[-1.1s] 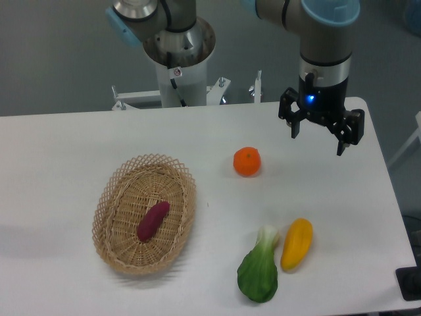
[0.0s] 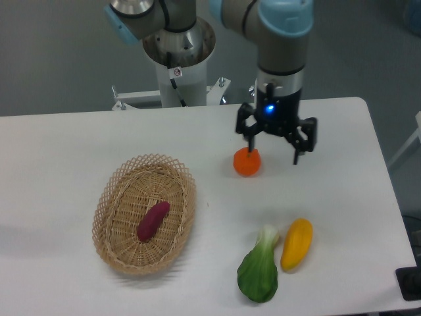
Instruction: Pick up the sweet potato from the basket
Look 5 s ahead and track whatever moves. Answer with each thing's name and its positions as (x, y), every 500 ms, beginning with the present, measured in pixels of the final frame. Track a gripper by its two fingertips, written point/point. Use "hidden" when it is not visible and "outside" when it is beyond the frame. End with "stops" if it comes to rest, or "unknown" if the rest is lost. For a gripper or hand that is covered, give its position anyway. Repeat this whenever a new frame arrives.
purple sweet potato: (153, 221) (153, 221) (153, 221) (153, 221) (153, 221) (154, 221) (161, 222) (168, 223) (202, 217) (290, 194) (351, 162)
gripper: (294, 161)/(252, 150) (237, 178)/(198, 168) (192, 208)/(157, 194) (171, 224)/(139, 209) (170, 226)/(139, 212) (170, 226)/(140, 211) (161, 224)/(149, 219) (162, 225)/(152, 220) (203, 220)/(192, 215) (306, 191)/(292, 187) (366, 159)/(351, 153)

